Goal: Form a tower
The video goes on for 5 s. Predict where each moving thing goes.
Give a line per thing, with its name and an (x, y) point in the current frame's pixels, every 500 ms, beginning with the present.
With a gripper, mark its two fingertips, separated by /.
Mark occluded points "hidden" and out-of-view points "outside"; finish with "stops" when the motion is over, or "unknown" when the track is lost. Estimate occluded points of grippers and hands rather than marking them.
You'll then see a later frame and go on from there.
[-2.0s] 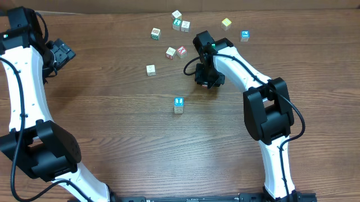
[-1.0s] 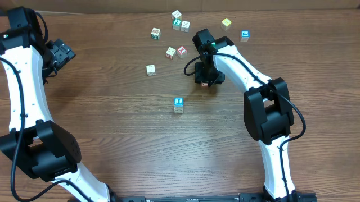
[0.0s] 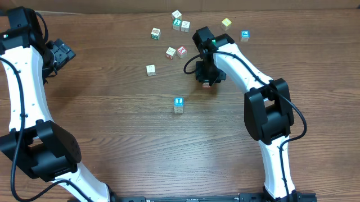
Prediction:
wooden letter block with red side: (206, 82) (209, 65) (200, 76) (183, 90) (177, 97) (178, 98) stops
robot's right gripper: (205, 81)/(211, 81) (207, 63)/(214, 63) (197, 76)/(203, 76) (178, 90)/(184, 89) (179, 95)/(185, 95) stops

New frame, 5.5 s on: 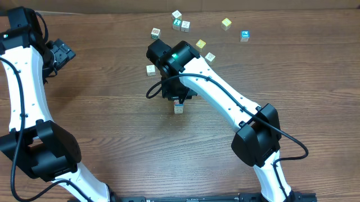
robot's right gripper: (177, 97)/(183, 97) (177, 97)/(184, 97) (175, 97)/(186, 96) (175, 98)/(186, 97) (171, 87)/(182, 86) (178, 83)/(178, 83) (181, 88)/(181, 87) (181, 89)/(182, 89) (181, 91)/(183, 91) (181, 92)/(184, 92) (176, 90)/(184, 89)

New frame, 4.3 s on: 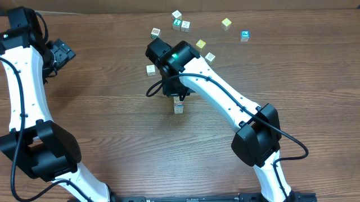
robot's right gripper: (181, 92)/(183, 92) (177, 91)/(185, 90) (185, 82)/(190, 82) (206, 89)/(206, 89) (211, 96)/(211, 96) (207, 92)/(207, 92) (193, 102)/(193, 102) (188, 104)/(188, 104) stops

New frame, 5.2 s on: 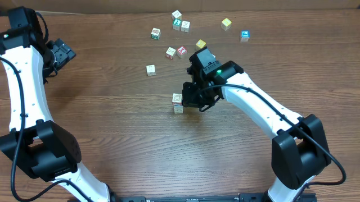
robot's right gripper: (185, 104)/(185, 104) (191, 104)/(193, 104) (183, 87)/(194, 88) (155, 101)/(155, 101) (159, 104)/(159, 104) (165, 101)/(165, 101) (168, 102)/(168, 102) (169, 103)/(170, 103) (170, 104)/(171, 104) stops

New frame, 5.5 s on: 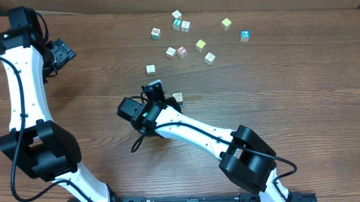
robot's left gripper: (48, 78)/(69, 57) (48, 78)/(69, 57) (48, 78)/(69, 57) (48, 78)/(69, 57) (48, 78)/(69, 57) (51, 74)/(73, 54) (46, 64)/(73, 42) (71, 31)/(95, 17) (86, 69)/(109, 59) (98, 106)/(121, 99) (102, 122)/(125, 115)
robot's right gripper: (173, 105)/(174, 105) (158, 95)/(159, 95) (199, 65)/(208, 65) (255, 58)/(279, 68) (277, 58)/(300, 71) stops

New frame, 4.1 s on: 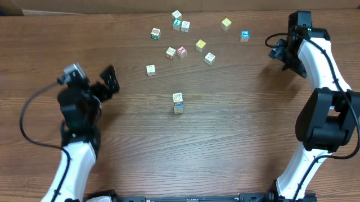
robot's left gripper: (90, 78)/(112, 69) (99, 110)/(122, 102) (103, 124)/(125, 117) (101, 126)/(125, 120) (96, 118)/(125, 118) (90, 118)/(122, 117) stops
robot's right gripper: (277, 58)/(300, 71) (277, 58)/(300, 71) (277, 58)/(300, 71) (277, 58)/(300, 71) (277, 58)/(300, 72) (277, 58)/(300, 72) (277, 58)/(300, 71) (277, 58)/(300, 71) (302, 30)/(328, 49) (289, 34)/(318, 47) (259, 78)/(284, 83)

